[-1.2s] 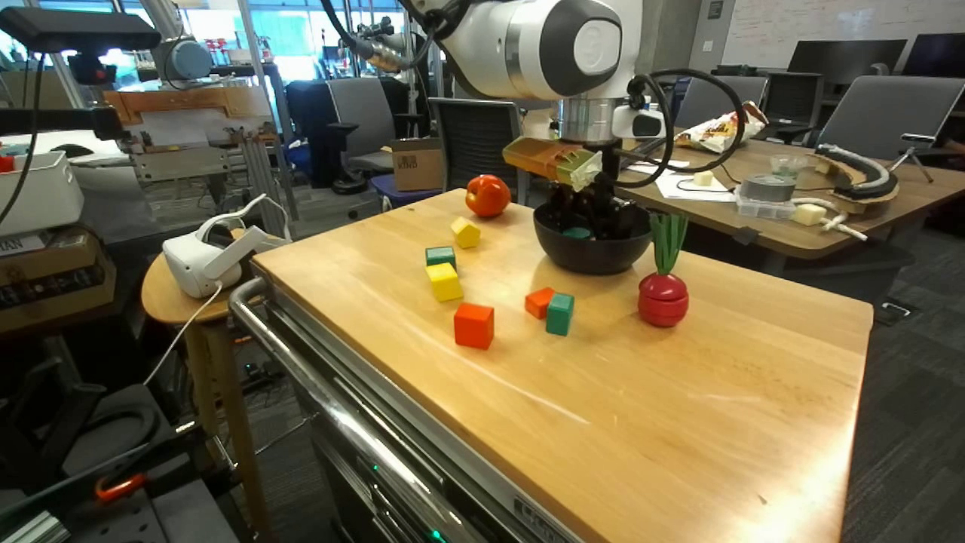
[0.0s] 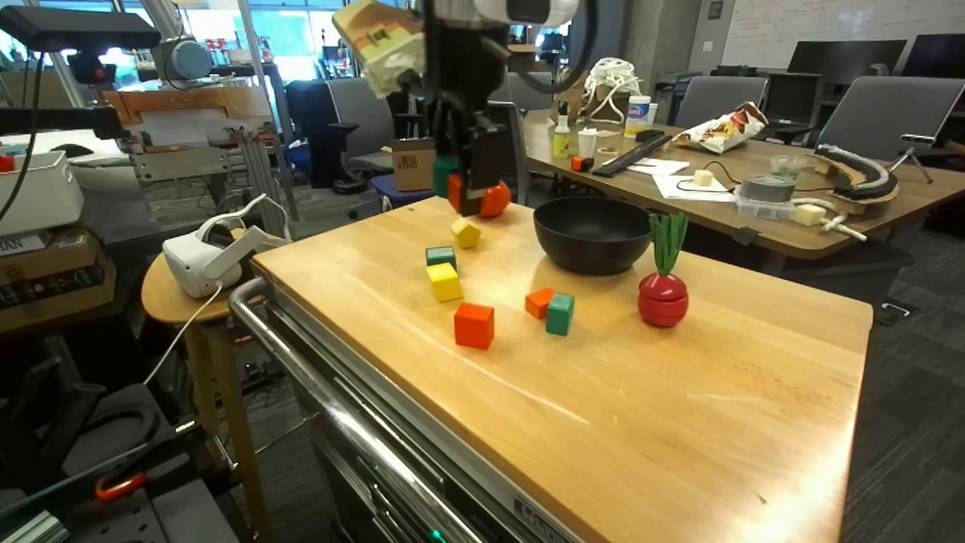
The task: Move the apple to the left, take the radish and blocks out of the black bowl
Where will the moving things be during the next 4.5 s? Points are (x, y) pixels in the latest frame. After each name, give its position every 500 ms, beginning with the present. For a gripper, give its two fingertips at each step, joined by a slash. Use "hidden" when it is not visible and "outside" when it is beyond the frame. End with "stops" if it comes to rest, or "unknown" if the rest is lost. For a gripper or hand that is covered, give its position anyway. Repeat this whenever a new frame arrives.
green cylinder block: (449, 178) (465, 208) (480, 238) (496, 264) (498, 275) stops
red-orange cube: (464, 193) (479, 223) (494, 253) (510, 279) (512, 290) stops
gripper: (469, 216)/(446, 187) (437, 252)/(422, 220) (486, 274)/(469, 247) (511, 295)/(492, 269) (517, 313)/(491, 277) (516, 313)/(490, 277) (504, 308)/(476, 275) (477, 294)/(451, 253) stops

